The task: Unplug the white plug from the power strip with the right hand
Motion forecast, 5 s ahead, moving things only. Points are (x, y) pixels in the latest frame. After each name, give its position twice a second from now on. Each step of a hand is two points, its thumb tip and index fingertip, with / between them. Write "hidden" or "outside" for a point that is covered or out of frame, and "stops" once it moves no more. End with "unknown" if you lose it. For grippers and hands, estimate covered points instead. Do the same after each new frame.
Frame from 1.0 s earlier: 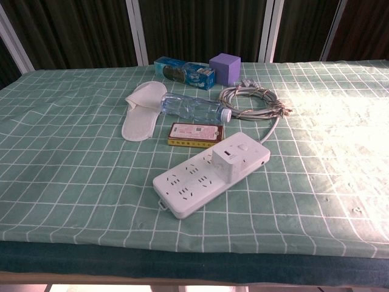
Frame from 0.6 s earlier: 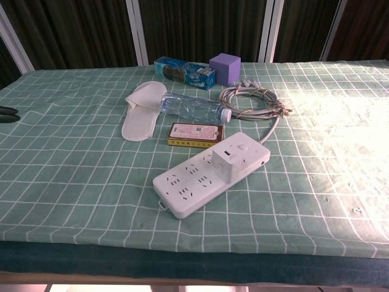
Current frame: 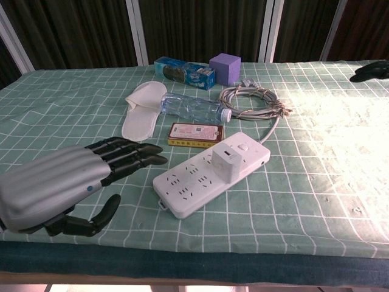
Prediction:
white plug adapter: (227, 162) (227, 162) (227, 162) (227, 162) (227, 162) (226, 162) (224, 162) (221, 161) (219, 161) (218, 161) (216, 159)
white power strip: (211, 175) (211, 175) (211, 175) (211, 175) (211, 175) (211, 175) (209, 174) (206, 173) (204, 173) stops
left robot hand: (117, 195)/(168, 161) (168, 197)/(213, 169) (177, 204)/(216, 177) (171, 211)/(210, 185) (172, 216)/(212, 189) (172, 217)/(212, 189) (169, 217)/(210, 189) (166, 215)/(207, 188) (164, 215)/(204, 187) stops
right robot hand: (388, 157)/(349, 80) (374, 173)/(317, 93) (355, 181)/(298, 106) (312, 182)/(258, 108) (282, 183)/(229, 118) (269, 189)/(217, 130) (250, 191)/(206, 139) (236, 188)/(202, 148) (229, 183)/(203, 153) (224, 181)/(202, 154) (222, 179)/(200, 153)

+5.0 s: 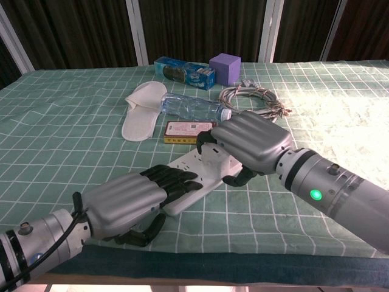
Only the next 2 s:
white plug adapter: (216, 159) (211, 151) (263, 128) (320, 163) (322, 182)
left robot hand: (163, 214)/(203, 186) (163, 215)/(204, 186) (159, 207)/(200, 182) (161, 198)/(203, 172) (136, 175)/(176, 142)
right robot hand: (222, 179)/(200, 153) (217, 172)/(197, 142) (269, 150)/(246, 119) (333, 179)/(300, 156) (364, 186)/(308, 139)

